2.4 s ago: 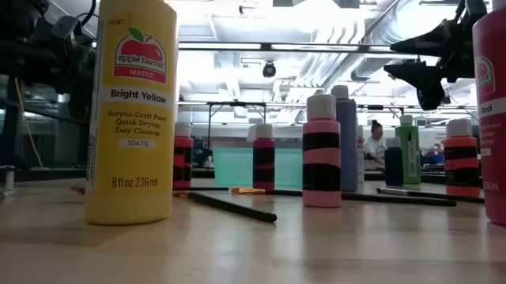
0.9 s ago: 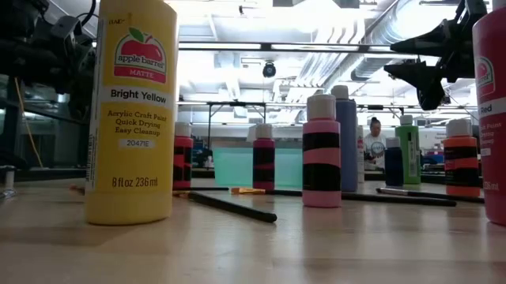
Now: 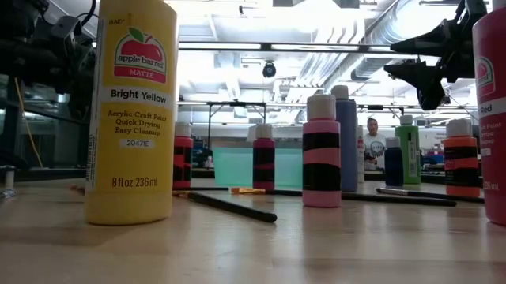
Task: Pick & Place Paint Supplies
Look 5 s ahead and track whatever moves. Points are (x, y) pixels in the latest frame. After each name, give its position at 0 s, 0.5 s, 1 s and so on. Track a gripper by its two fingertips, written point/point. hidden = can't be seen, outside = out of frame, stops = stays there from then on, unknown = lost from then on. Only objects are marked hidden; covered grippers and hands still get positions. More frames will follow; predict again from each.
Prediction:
robot's right gripper: (389, 50)/(384, 68) (390, 49)/(384, 68) (387, 62)/(385, 83) (387, 87)/(399, 101) (392, 110)/(407, 116) (385, 114)/(390, 115) (390, 129)/(399, 129) (384, 138)/(401, 141) (382, 142)/(400, 146) (382, 126)/(395, 128) (380, 135)/(403, 136)

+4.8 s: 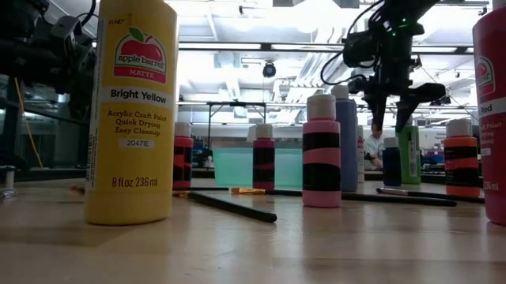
small dark blue paint bottle: (392, 163) (392, 163) (393, 163) (392, 154) (369, 124) (319, 84) (286, 118) (282, 149) (285, 159) stops
robot's right gripper: (380, 132)/(398, 133) (380, 141)/(401, 141) (388, 144)/(402, 144) (391, 143)/(402, 142) (378, 92)/(388, 93) (322, 69)/(328, 72) (290, 105)/(294, 106) (283, 134)/(290, 134) (287, 142)/(293, 142) (287, 145)/(295, 145) (283, 147)/(292, 147)

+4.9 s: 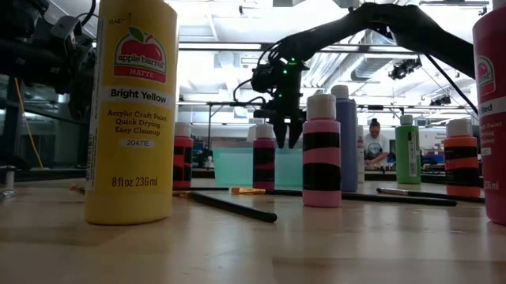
orange paint bottle with black tape: (461, 159) (461, 159) (461, 159) (461, 159) (461, 159) (461, 159) (461, 159) (461, 159) (457, 147) (426, 100) (366, 67)
robot's right gripper: (283, 147)/(292, 147) (284, 135)/(298, 136) (306, 81)/(317, 86) (366, 62)/(372, 71) (443, 92)/(455, 97) (434, 118)/(454, 121) (443, 128)/(470, 130) (447, 138)/(468, 138) (454, 136)/(466, 136) (429, 73)/(438, 77) (363, 32)/(369, 38)

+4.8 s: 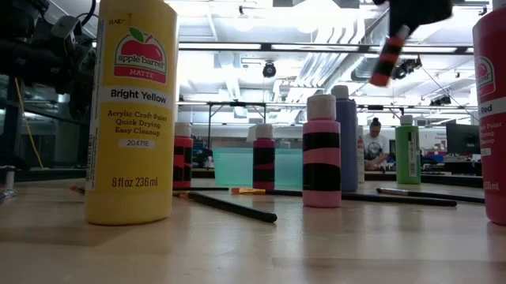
orange paint bottle with black tape: (389, 56) (331, 84) (283, 115) (283, 137) (287, 148) (289, 157) (290, 163) stops
robot's right gripper: (391, 37)/(397, 43) (321, 48)/(328, 53) (284, 106)/(292, 109) (284, 128)/(291, 130) (291, 131)/(294, 131) (293, 141)/(295, 141) (293, 147)/(296, 146) stops

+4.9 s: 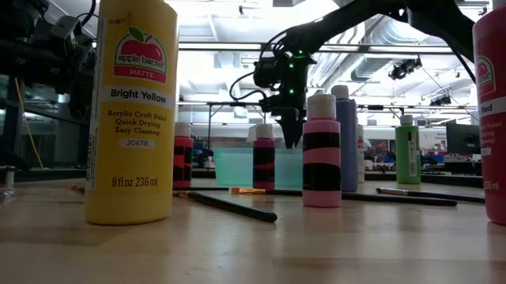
large white paint bottle: (354, 150) (354, 150) (354, 150) (354, 150) (354, 150) (354, 150) (355, 148) (354, 131) (330, 88) (295, 94) (294, 123)
robot's right gripper: (291, 147)/(297, 145) (292, 130)/(299, 131) (315, 102)/(327, 105) (341, 106)/(356, 103) (348, 120)/(364, 117) (346, 127)/(362, 125) (351, 126)/(358, 125) (356, 106)/(363, 106) (329, 52)/(335, 55) (298, 70)/(300, 74) (293, 101)/(294, 103)

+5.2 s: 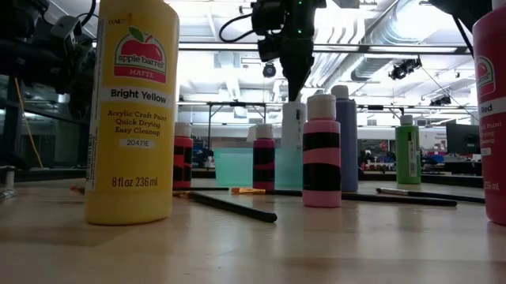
large white paint bottle: (293, 133) (296, 139) (295, 144) stops
robot's right gripper: (295, 100)/(295, 102) (298, 105)/(298, 107) (293, 112)/(295, 114) (294, 113)/(296, 115) (297, 109)/(302, 113) (297, 74)/(303, 83) (329, 31)/(329, 47) (387, 33)/(393, 51) (374, 10)/(351, 45) (334, 65)/(311, 89) (333, 68)/(314, 92)

